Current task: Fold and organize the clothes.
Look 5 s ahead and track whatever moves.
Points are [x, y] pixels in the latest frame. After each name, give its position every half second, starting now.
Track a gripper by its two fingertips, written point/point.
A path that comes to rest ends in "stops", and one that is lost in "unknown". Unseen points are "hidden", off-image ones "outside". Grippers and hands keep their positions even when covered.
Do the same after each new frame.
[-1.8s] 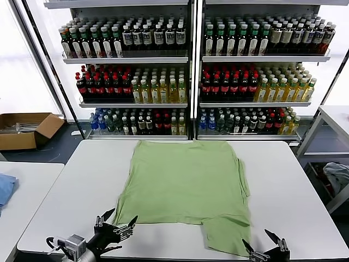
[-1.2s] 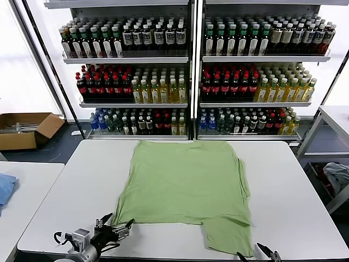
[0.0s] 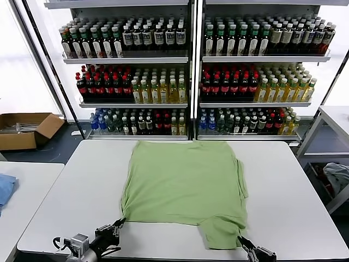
green polo shirt: [186, 189] [185, 192] [183, 192] [184, 184] [182, 178] [182, 176] [182, 176] [182, 176] [182, 178] [182, 181] [182, 196]
robot's left gripper: [123, 221]/[124, 221] [120, 221]/[122, 221] [118, 222]/[119, 222] [125, 201]/[126, 202] [125, 186]/[126, 186] [112, 183]/[123, 185] [109, 194]/[128, 197] [116, 201]/[129, 202] [121, 204]/[123, 204] [119, 208]/[120, 208] [113, 218]/[115, 218]
robot's right gripper: [242, 235]/[240, 236] [245, 237]/[244, 238] [250, 221]/[248, 221] [248, 189]/[247, 189] [237, 169]/[236, 169] [241, 169]/[231, 169] [252, 187]/[233, 189] [244, 199]/[234, 200] [242, 201]/[240, 201] [242, 208]/[240, 208] [248, 229]/[246, 229]

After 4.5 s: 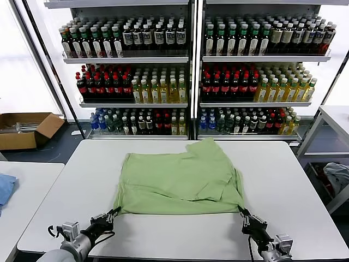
green polo shirt: [182, 181] [182, 196] [182, 206] [182, 206] [182, 206] [182, 206] [182, 206] [182, 206] [179, 204] [175, 201] [175, 208]
robot's left gripper: [119, 208]/[120, 208] [113, 218]/[115, 218] [103, 232]/[112, 233] [94, 209]/[115, 212] [108, 183]/[127, 188] [112, 174]/[129, 177] [115, 169]/[131, 172] [123, 172]/[129, 173] [126, 172]/[127, 172] [121, 165]/[122, 165] [114, 169]/[115, 169]
robot's right gripper: [242, 208]/[240, 208] [248, 229]/[246, 229] [260, 233]/[250, 234] [264, 190]/[244, 194] [242, 161]/[225, 166] [231, 155]/[216, 158] [225, 157]/[213, 159] [216, 160]/[213, 161] [213, 154]/[212, 154] [221, 149]/[220, 150] [235, 171]/[234, 171]

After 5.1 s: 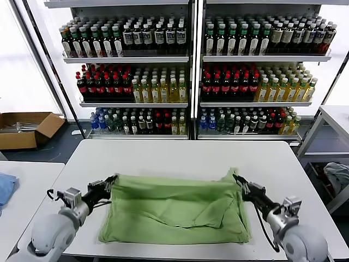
green polo shirt: [176, 210] [178, 218] [179, 219] [179, 219] [181, 219] [183, 218] [124, 211] [113, 206] [111, 206] [118, 209] [120, 210]
robot's left gripper: [115, 174]/[116, 174] [111, 198]/[116, 201] [98, 199]/[116, 206] [96, 211]/[118, 212] [112, 220]/[123, 219] [121, 218]/[122, 218] [68, 196]/[70, 196] [33, 173]/[35, 173] [87, 175]/[89, 175] [129, 195]/[132, 195] [145, 204]/[160, 202]
robot's right gripper: [238, 179]/[237, 179] [252, 200]/[246, 201] [299, 192]/[280, 191] [319, 197]/[294, 193] [326, 198]/[299, 195] [324, 196]/[297, 194] [324, 193]/[298, 191] [324, 194]/[298, 192] [323, 196]/[296, 193] [324, 197]/[298, 194] [320, 198]/[294, 195]

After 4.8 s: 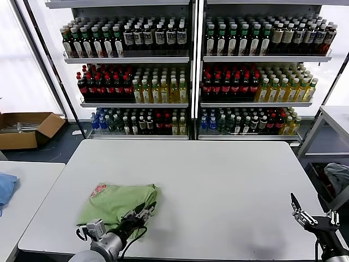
green polo shirt: [120, 210] [120, 210] [120, 210] [120, 210] [121, 210] [111, 209] [73, 203] [34, 194] [84, 201] [109, 206] [134, 210]
robot's left gripper: [142, 204]/[153, 203] [121, 191]/[140, 190] [77, 195]/[98, 192] [81, 203]/[101, 200] [90, 205]/[105, 202] [98, 203]/[101, 203] [53, 194]/[55, 193] [7, 174]/[10, 174] [69, 179]/[71, 179] [148, 208]/[150, 207] [180, 207]/[187, 205]
robot's right gripper: [321, 198]/[295, 195] [319, 200]/[293, 197] [317, 201]/[291, 198] [318, 202]/[292, 199] [320, 202]/[293, 199] [319, 201]/[293, 198] [321, 198]/[295, 194] [324, 199]/[298, 195] [329, 198]/[302, 194] [325, 199]/[297, 195] [296, 198]/[271, 198]

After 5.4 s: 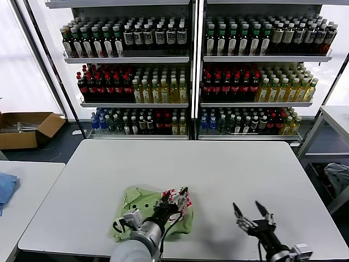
green polo shirt: [154, 213] [155, 213] [162, 213] [179, 213] [196, 213] [200, 214] stops
robot's left gripper: [173, 196]/[189, 191] [142, 182]/[161, 176] [133, 188]/[152, 181] [129, 191]/[149, 184] [132, 193]/[152, 186] [130, 194]/[150, 186] [128, 195]/[148, 187] [130, 196]/[150, 189] [130, 195]/[151, 188] [129, 195]/[149, 188] [127, 193]/[147, 186]
robot's right gripper: [260, 203]/[239, 203] [203, 209]/[185, 211] [186, 215]/[174, 217] [192, 217]/[191, 217] [229, 213]/[225, 214] [249, 200]/[232, 203] [231, 193]/[209, 196] [227, 201]/[207, 203] [229, 194]/[208, 193] [229, 198]/[208, 198] [238, 189]/[216, 190]

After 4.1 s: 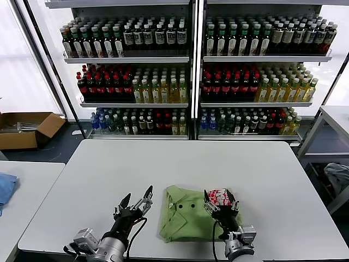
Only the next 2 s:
robot's left gripper: [131, 195]/[151, 188] [130, 195]/[150, 188] [125, 191]/[146, 185] [113, 182]/[135, 180] [109, 179]/[132, 179]
robot's right gripper: [228, 192]/[208, 191] [230, 199]/[209, 200] [245, 185]/[222, 186] [289, 180]/[265, 179] [303, 185]/[279, 184]

